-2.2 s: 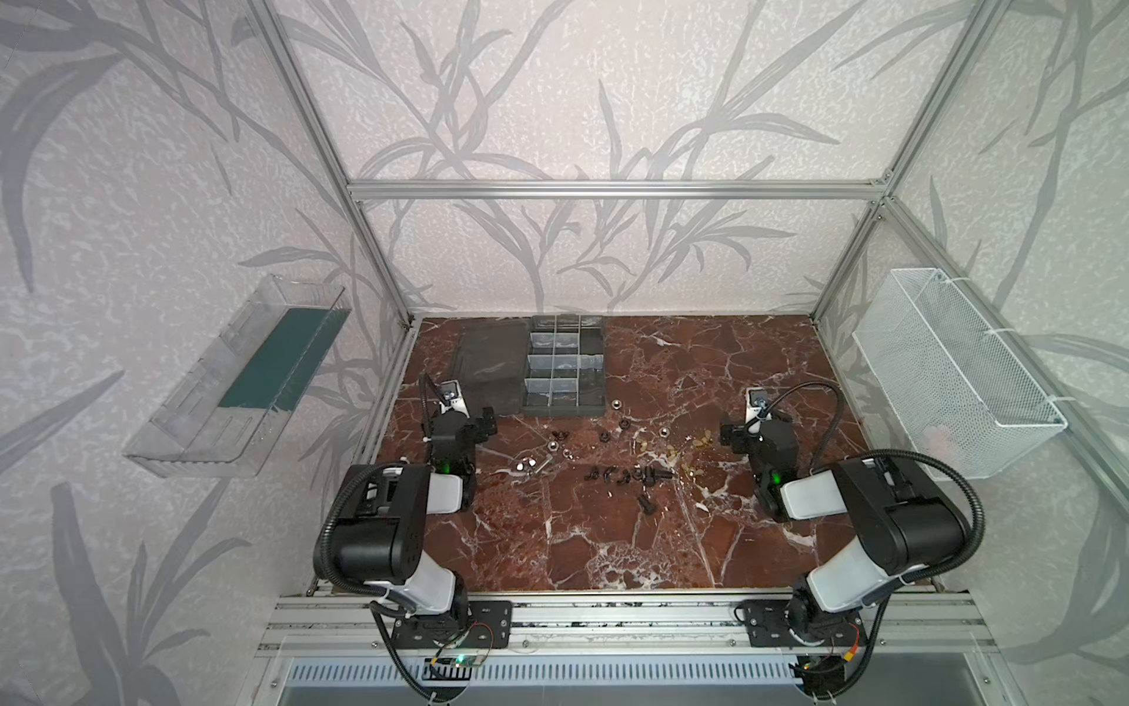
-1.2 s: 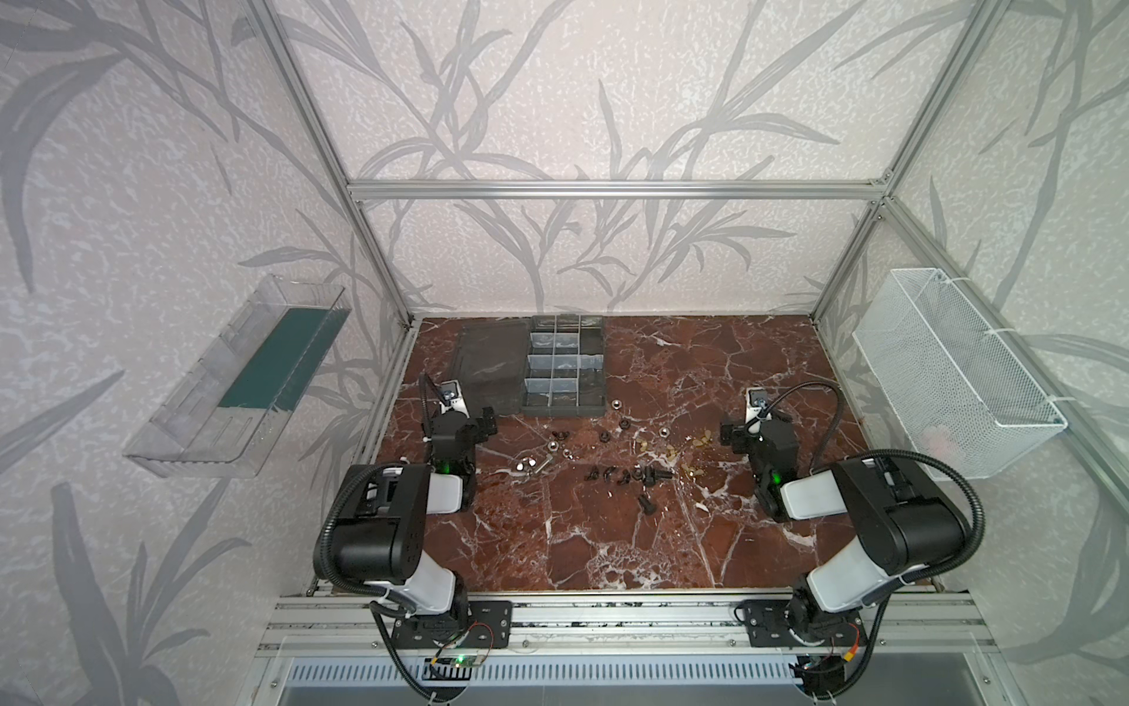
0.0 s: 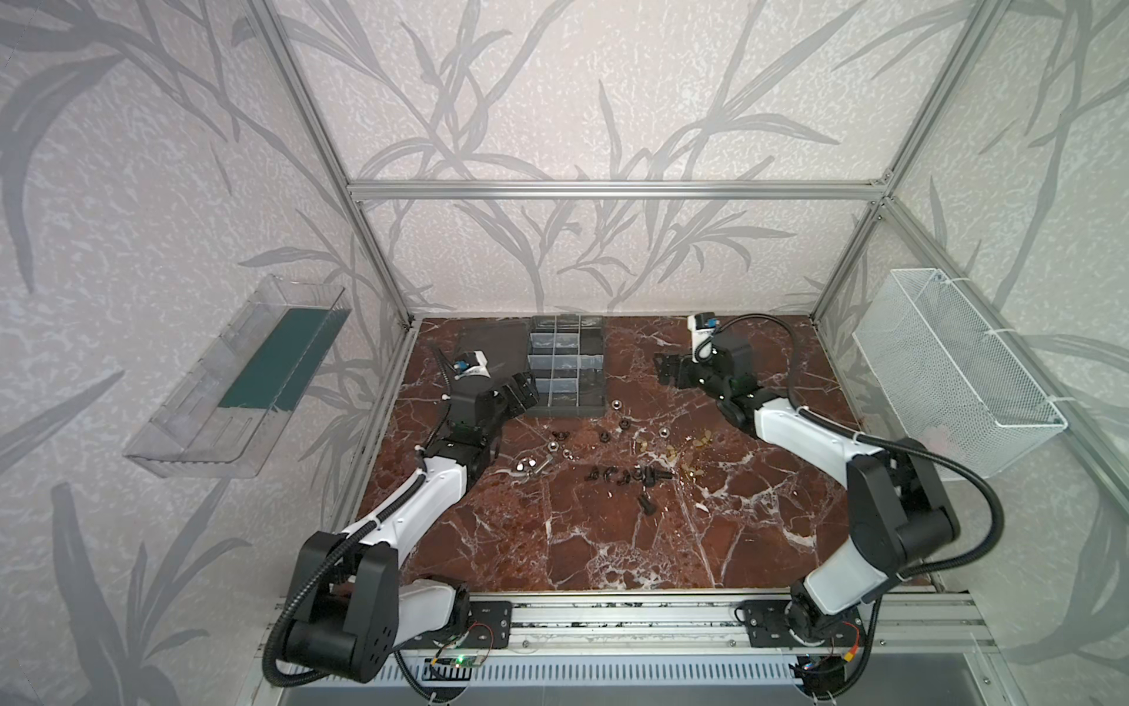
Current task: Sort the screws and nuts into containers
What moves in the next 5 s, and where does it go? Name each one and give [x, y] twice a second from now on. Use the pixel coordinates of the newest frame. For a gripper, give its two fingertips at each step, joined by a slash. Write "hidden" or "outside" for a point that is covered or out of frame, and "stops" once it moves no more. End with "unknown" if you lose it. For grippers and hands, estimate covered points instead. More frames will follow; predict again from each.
grey compartment box with open lid: [527, 365] [527, 365] [527, 365] [529, 367] [532, 370] [534, 371] [534, 371] [534, 371] [538, 371] [557, 376] [570, 381]
left gripper: [497, 367]/[533, 379] [515, 383]/[542, 397] [519, 391]/[541, 407] [524, 390]/[544, 406] [528, 389]/[548, 405] [531, 385]/[548, 402] [532, 387]/[544, 404] [529, 396]/[536, 412] [526, 402]/[531, 414] stops
right gripper: [656, 376]/[663, 355] [609, 388]/[612, 367] [599, 395]/[604, 375] [597, 404]/[602, 385] [593, 409]/[599, 392] [593, 405]/[599, 387] [608, 400]/[614, 380] [624, 401]/[628, 382] [627, 400]/[631, 381] [631, 396]/[633, 377] [640, 391]/[639, 373]

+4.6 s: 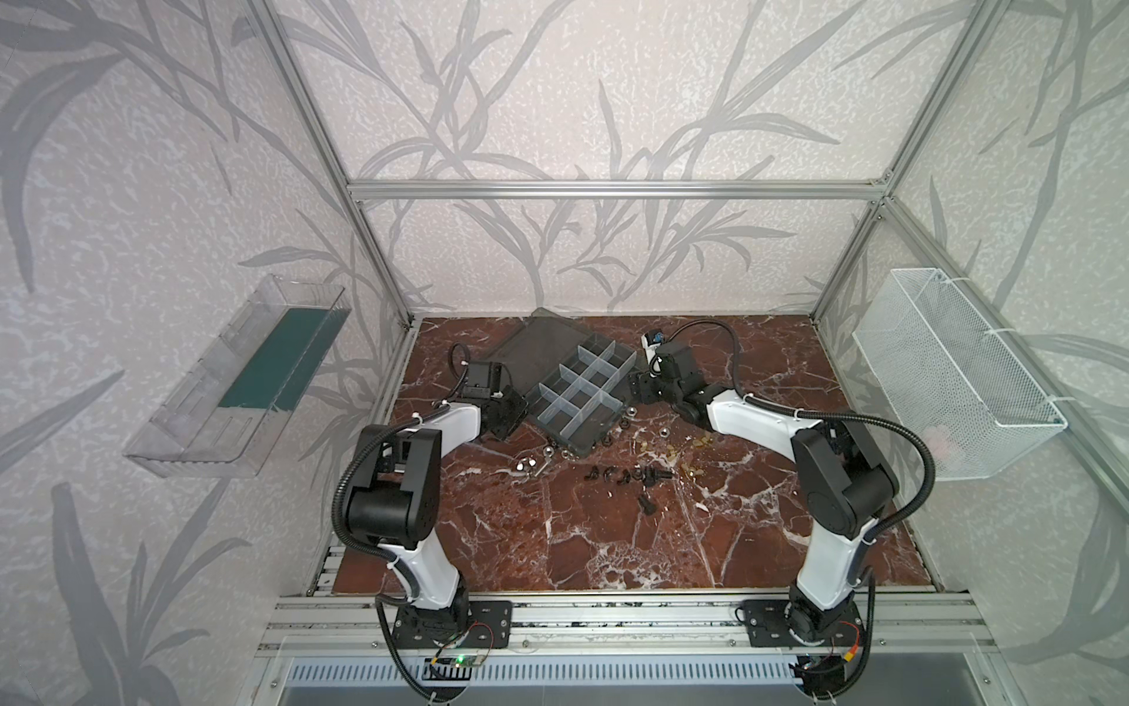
grey compartment box with open lid: [563, 378] [573, 383] [580, 387] [580, 387] [583, 386] [601, 379] [640, 369] [676, 370] [670, 367] [664, 364] [660, 362]
left gripper: [522, 401]/[526, 411] [520, 400]/[525, 410] [519, 398]/[525, 408] [520, 395]/[526, 405] [521, 390]/[527, 401] [538, 375]/[543, 385] [576, 354]/[579, 365] [613, 348]/[615, 358] [609, 347]/[611, 358] stops
right gripper: [632, 395]/[633, 376] [643, 389]/[641, 372] [653, 387]/[650, 371] [658, 394]/[654, 378] [660, 400]/[656, 384] [677, 405]/[674, 389] [712, 412]/[711, 396] [737, 419]/[737, 403] [731, 413]/[731, 397] [724, 407]/[724, 391] [720, 403]/[720, 387]

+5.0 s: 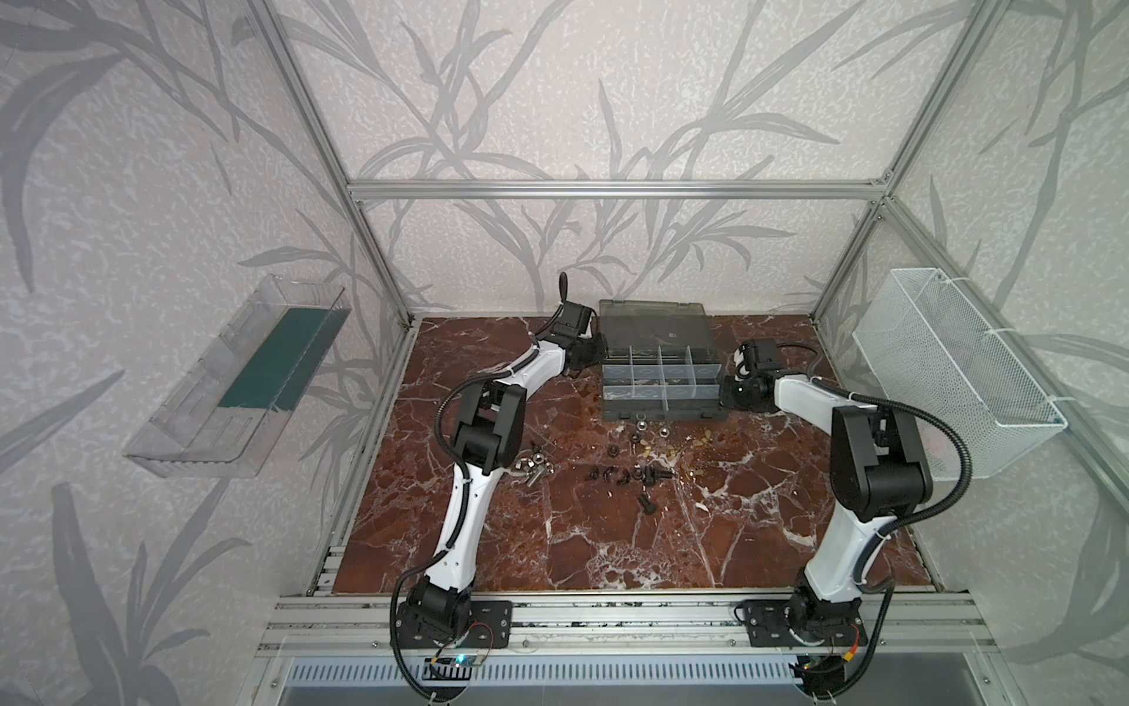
left gripper: [603, 348]/[605, 358] [600, 353]/[602, 364] [600, 355]/[602, 365] [604, 355]/[604, 365] [605, 354]/[605, 365] [596, 351]/[596, 362] [593, 351]/[595, 362] [593, 349]/[594, 361] [588, 342]/[588, 363] [566, 355]/[564, 378] [545, 383]/[545, 408]
right gripper: [720, 402]/[720, 387] [718, 409]/[718, 394] [718, 417]/[718, 401] [719, 423]/[720, 408] [718, 426]/[720, 410] [711, 414]/[712, 398] [709, 410]/[709, 394] [709, 408]/[709, 391] [705, 397]/[707, 375] [692, 394]/[694, 370] [660, 408]/[660, 381]

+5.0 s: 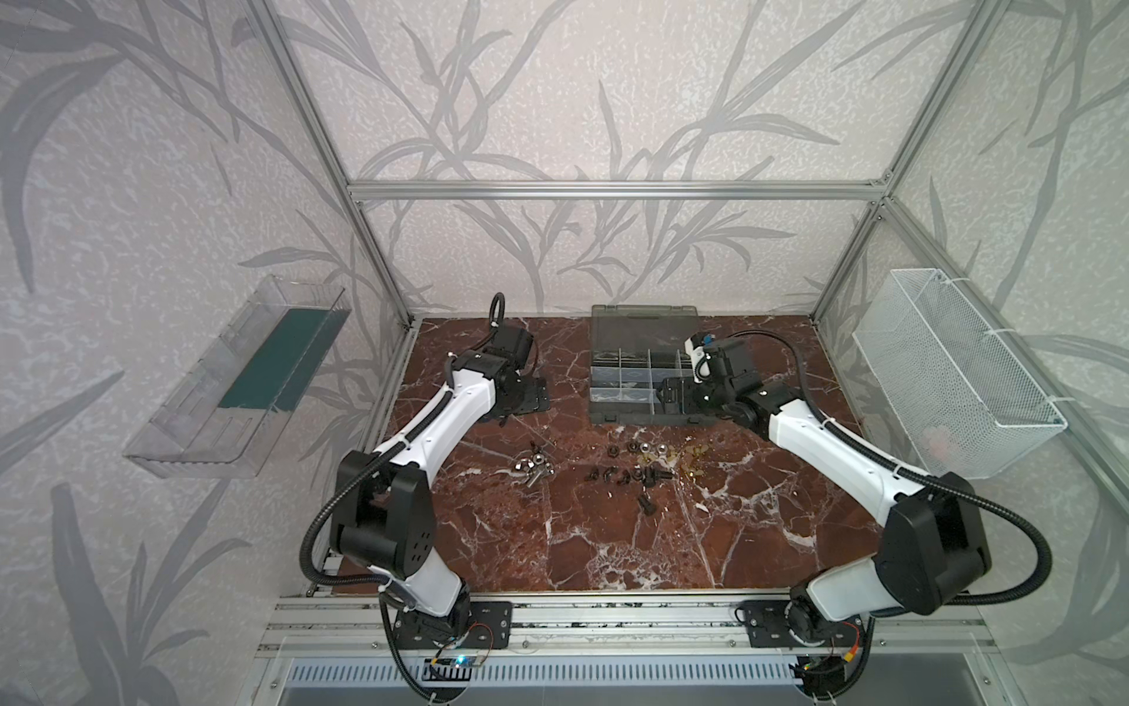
left gripper: [545, 383]/[545, 408] [538, 395]/[538, 418] [533, 406]/[532, 427] [535, 418]/[530, 435] [537, 429]/[527, 443] [540, 437]/[527, 448] [542, 441]/[532, 447] [540, 438]/[533, 444] [564, 400]/[557, 406] [595, 362]/[587, 369] [616, 364]/[608, 371]
right gripper: [660, 408]/[660, 381] [644, 433]/[639, 407] [631, 455]/[622, 429] [631, 462]/[620, 437] [630, 469]/[617, 445] [631, 473]/[617, 450] [634, 474]/[620, 451] [635, 475]/[621, 452] [644, 462]/[633, 436] [655, 447]/[648, 419] [665, 444]/[658, 415]

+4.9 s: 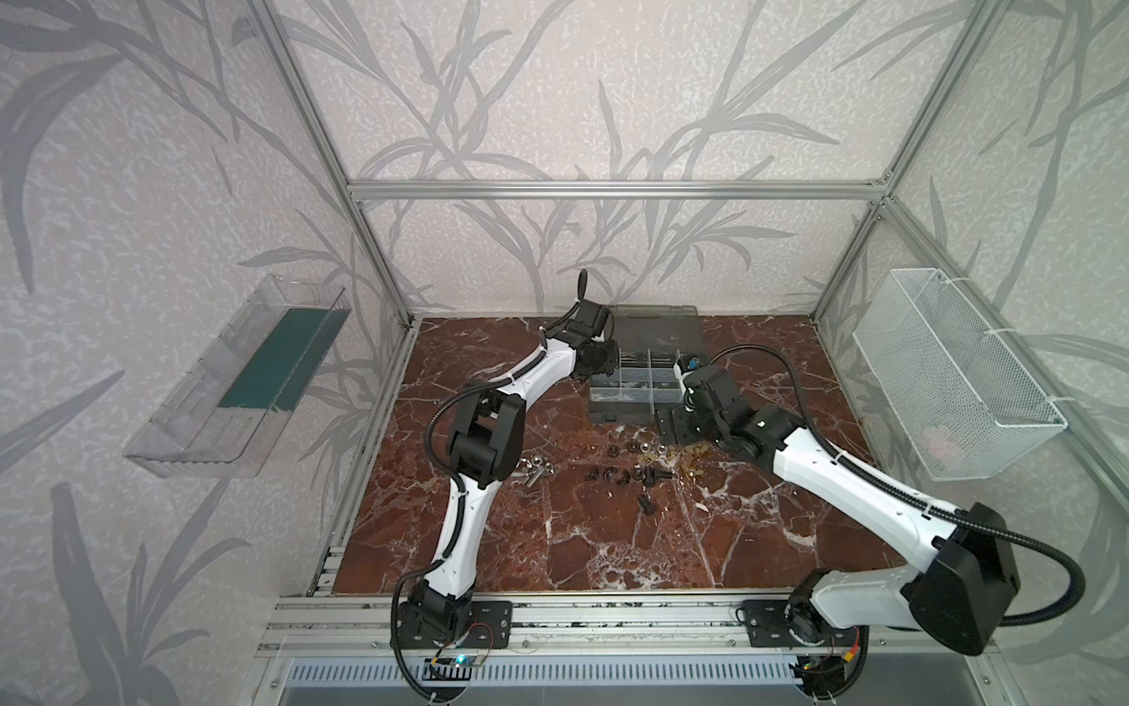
left gripper: [616, 364]/[609, 371] [617, 366]/[606, 373] [611, 370]/[600, 380] [595, 377]/[588, 394] [580, 384]/[576, 409] [573, 390]/[573, 418] [572, 397]/[577, 422] [570, 399]/[578, 424] [565, 396]/[576, 421] stops
right gripper: [665, 443]/[658, 415] [665, 446]/[658, 418] [660, 454]/[652, 427] [648, 469]/[639, 443] [636, 485]/[625, 459] [628, 492]/[616, 469] [623, 493]/[610, 474] stops

